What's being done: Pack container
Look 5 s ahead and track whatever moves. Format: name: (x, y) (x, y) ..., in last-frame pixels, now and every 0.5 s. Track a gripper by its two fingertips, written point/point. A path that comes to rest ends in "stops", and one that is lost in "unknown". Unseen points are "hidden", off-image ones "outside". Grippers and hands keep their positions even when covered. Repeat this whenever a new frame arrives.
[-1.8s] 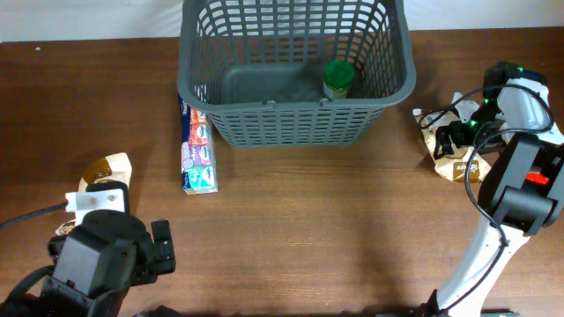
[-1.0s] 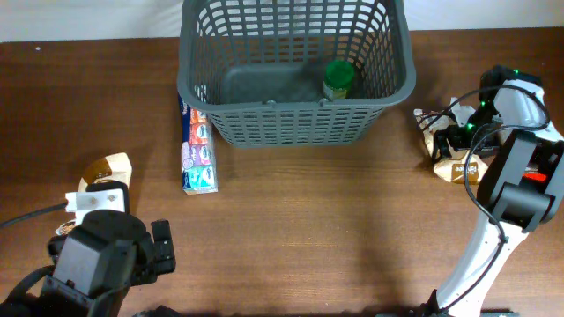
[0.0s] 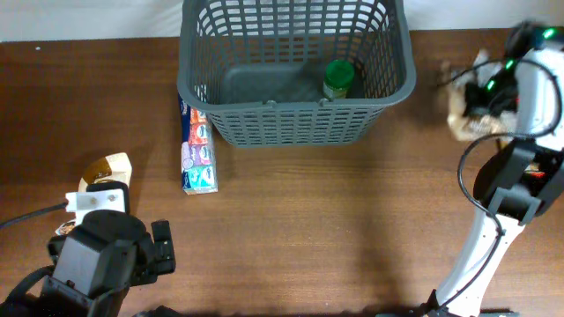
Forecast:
beige and brown food pouch: (478, 102) (507, 13) (377, 10) (327, 31) (328, 50) (324, 62) (317, 73) (310, 84) stops
robot's right gripper: (466, 119)/(466, 119) (496, 3)/(496, 3) outside (314, 30)/(315, 30) (332, 62)/(332, 62) (339, 94)/(346, 92) (333, 99)/(354, 93) (387, 17)/(440, 11) (514, 16)/outside (527, 93)/outside (522, 131)/outside

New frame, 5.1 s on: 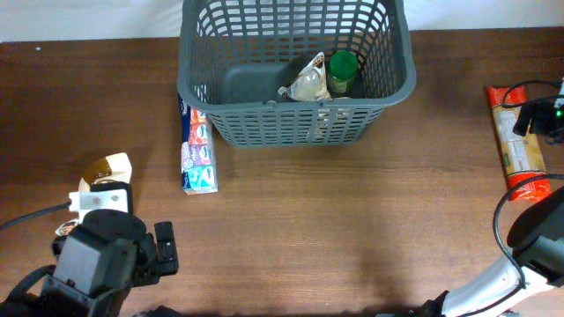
spaghetti packet with red ends: (519, 144) (519, 144) (519, 144) (519, 144) (519, 144) (519, 144) (518, 143) (521, 137) (532, 95) (546, 35) (431, 7)
robot's right gripper: (517, 130)/(562, 142) (514, 139)/(559, 140) (511, 152)/(555, 152) (504, 162)/(546, 162) (516, 170)/(559, 174) (503, 173)/(542, 177) (499, 168)/(536, 172) (519, 167)/(521, 167) (512, 156)/(514, 157) (531, 39)/(533, 40) outside

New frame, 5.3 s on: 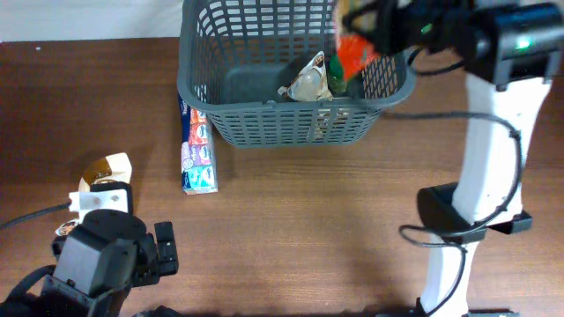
spaghetti packet with red ends: (354, 16) (351, 25) (341, 28) (310, 46) (305, 74) (301, 96) stops
robot's left gripper: (100, 237)/(164, 228) (100, 237)/(164, 228) (100, 237)/(164, 228) (100, 237)/(164, 228) (100, 237)/(164, 228) (100, 237)/(164, 228) (100, 237)/(164, 228) (104, 238)/(168, 230) (105, 238)/(169, 230) (115, 228)/(178, 220) (154, 198)/(212, 191)
robot's right gripper: (349, 24)/(351, 23) (358, 25)/(360, 24) (353, 40)/(354, 39) (344, 76)/(345, 75) (327, 100)/(349, 67) (323, 42)/(361, 11) (498, 10)/outside outside (532, 131)/outside (506, 157)/(554, 180) (506, 157)/(554, 180)

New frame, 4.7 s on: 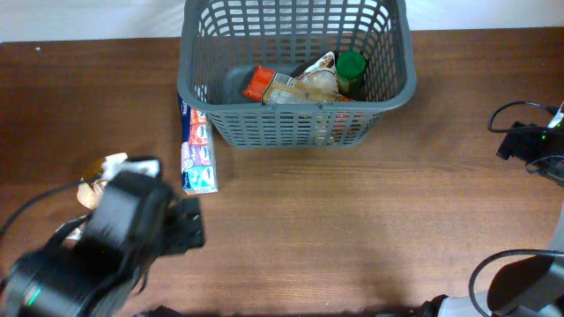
robot's left gripper: (132, 218)/(193, 210) (134, 197)/(191, 183) (114, 172)/(164, 158) (138, 160)/(180, 148) (167, 152)/(208, 146) (169, 160)/(210, 156) (176, 169)/(215, 165) (178, 173)/(217, 168) (180, 175)/(218, 171) (180, 178)/(218, 173) (181, 182)/(219, 178)

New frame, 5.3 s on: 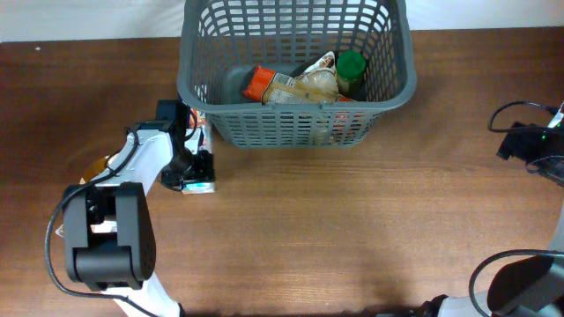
multicoloured tissue multipack: (196, 143) (184, 138) (121, 92) (124, 42) (231, 14) (283, 12) (286, 26) (284, 54) (280, 76) (275, 82) (275, 82)
robot's left gripper: (186, 182)/(213, 179) (193, 177)/(198, 176) (135, 167)/(140, 163) (121, 69)/(130, 67) (251, 66)/(260, 71) (274, 25)/(282, 29) (278, 59)/(285, 61) (275, 85)/(285, 87) (260, 80)/(301, 87) (178, 23)/(231, 25) (90, 104)/(151, 98)

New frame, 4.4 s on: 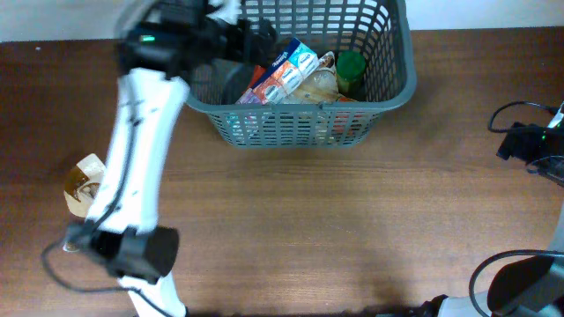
robot's left gripper: (218, 25)/(265, 30) (105, 78)/(164, 73) (64, 150)/(129, 139) (60, 225)/(113, 197) (85, 221)/(128, 197) (87, 235)/(131, 215) (82, 209)/(125, 193) (67, 219)/(107, 198) (78, 219)/(115, 199) (76, 225)/(114, 205) (83, 218)/(121, 201)

